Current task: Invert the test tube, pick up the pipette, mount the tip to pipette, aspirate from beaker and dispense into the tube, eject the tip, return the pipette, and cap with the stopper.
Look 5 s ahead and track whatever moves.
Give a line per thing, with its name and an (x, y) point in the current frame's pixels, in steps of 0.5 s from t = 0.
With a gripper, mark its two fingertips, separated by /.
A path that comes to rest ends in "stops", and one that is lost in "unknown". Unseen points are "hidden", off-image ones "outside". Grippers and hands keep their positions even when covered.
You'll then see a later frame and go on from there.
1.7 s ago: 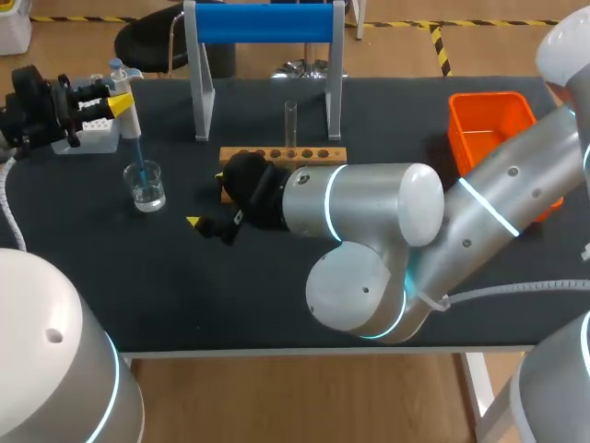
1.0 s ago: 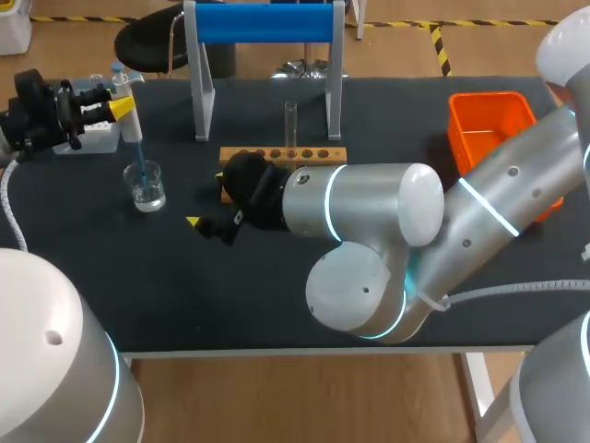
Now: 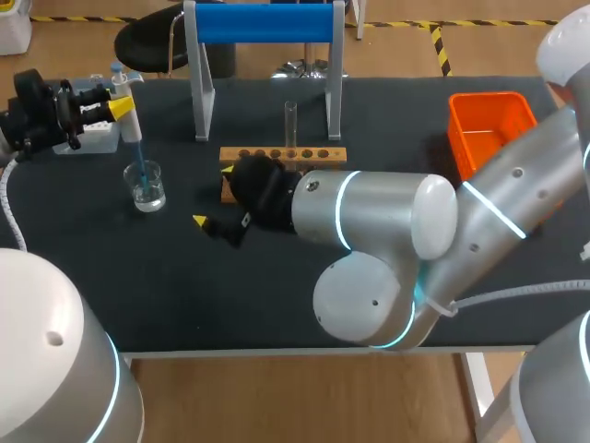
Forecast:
robot's right gripper: (195, 217)/(220, 177) (183, 215)/(205, 171) (180, 193)/(194, 146) (185, 160)/(195, 113) (194, 133)/(194, 86) (176, 103)/(167, 62) (147, 62)/(143, 49) (125, 45)/(125, 45) (105, 50)/(105, 50) (101, 55)/(101, 55) (98, 59)/(98, 59)

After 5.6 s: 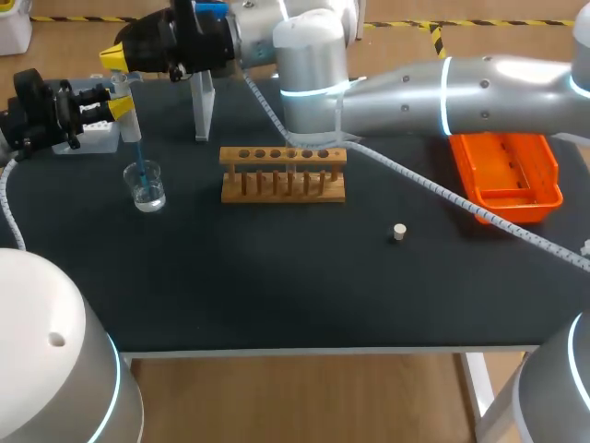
robot's right gripper: (98, 61)/(98, 61) (97, 65)/(97, 65) (98, 75)/(98, 75) (97, 75)/(97, 75) (95, 52)/(92, 39) (166, 43)/(157, 5) (250, 61)/(243, 24) (314, 98)/(306, 62) (312, 126)/(305, 93) (298, 143)/(292, 112) (283, 147)/(281, 116)

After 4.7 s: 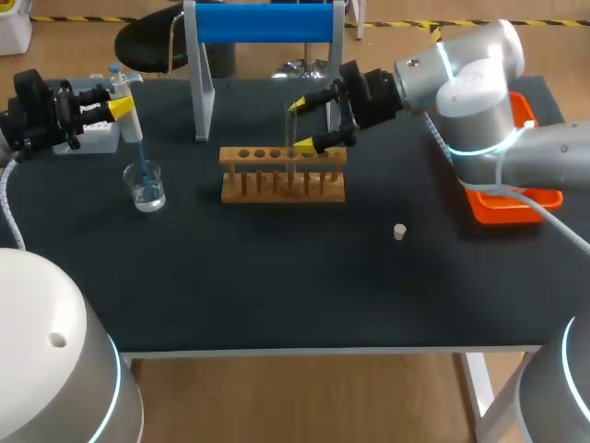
white pipette with blue tip: (131, 128) (131, 128) (131, 128) (131, 128) (131, 128) (131, 128) (129, 120) (127, 102) (155, 80) (174, 74) (176, 74)
robot's left gripper: (129, 89)/(131, 97) (129, 89)/(131, 97) (129, 89)/(131, 97) (129, 89)/(131, 97) (129, 89)/(131, 97) (129, 89)/(131, 97) (127, 84)/(129, 93) (126, 61)/(128, 71) (152, 33)/(153, 44) (181, 32)/(182, 43) (181, 32)/(181, 43)
robot's right gripper: (293, 148)/(287, 116) (278, 149)/(276, 117) (271, 151)/(270, 118) stops

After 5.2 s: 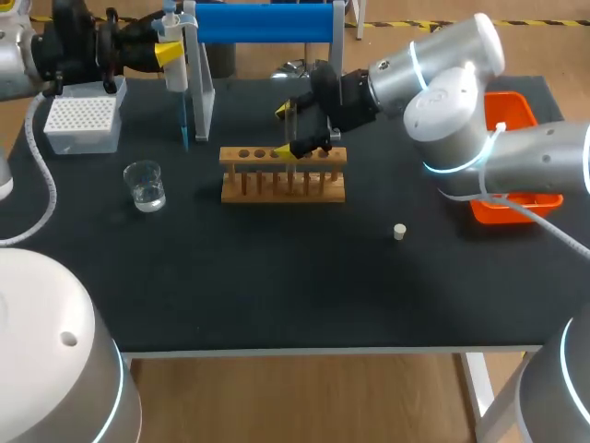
white pipette with blue tip: (176, 74) (210, 57) (241, 35) (269, 17) (281, 12) (288, 9) (291, 10) (296, 13) (294, 16) (294, 20) (293, 25)
robot's left gripper: (181, 32)/(181, 43) (217, 12)/(216, 23) outside outside outside outside outside outside outside outside outside

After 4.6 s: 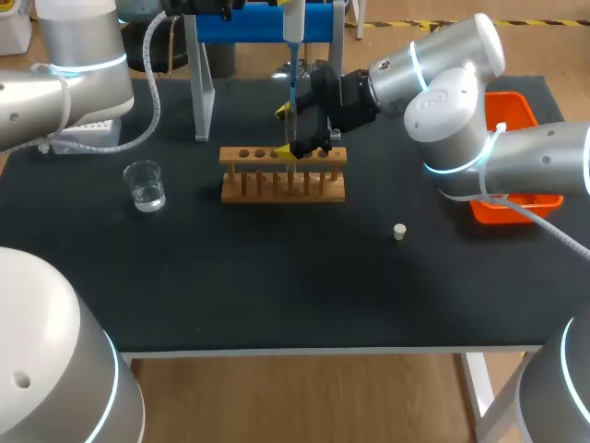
white pipette with blue tip: (294, 21) (292, 26) (289, 23) (292, 19) (296, 21) (294, 24) (292, 27) (293, 32) (293, 37) (291, 41) (290, 44)
robot's left gripper: outside outside outside outside outside outside outside outside outside/(302, 3) outside/(300, 8) (301, 3)/(298, 12)

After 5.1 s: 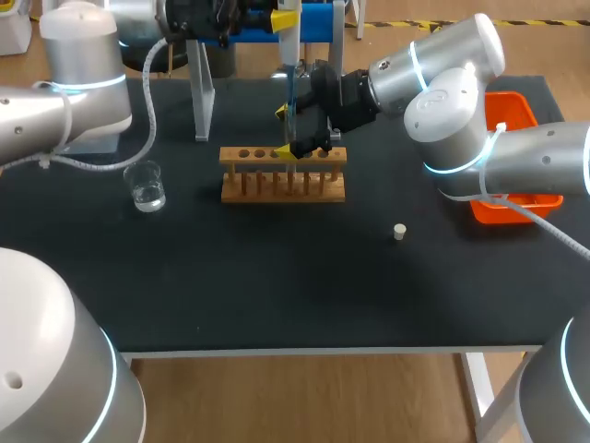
robot's right gripper: (274, 153)/(275, 119) (274, 153)/(275, 119) (274, 153)/(275, 119) (274, 153)/(275, 119) (274, 153)/(275, 119) (274, 153)/(275, 119) (292, 147)/(293, 113) (331, 132)/(335, 96) (365, 78)/(372, 39) (365, 24)/outside outside

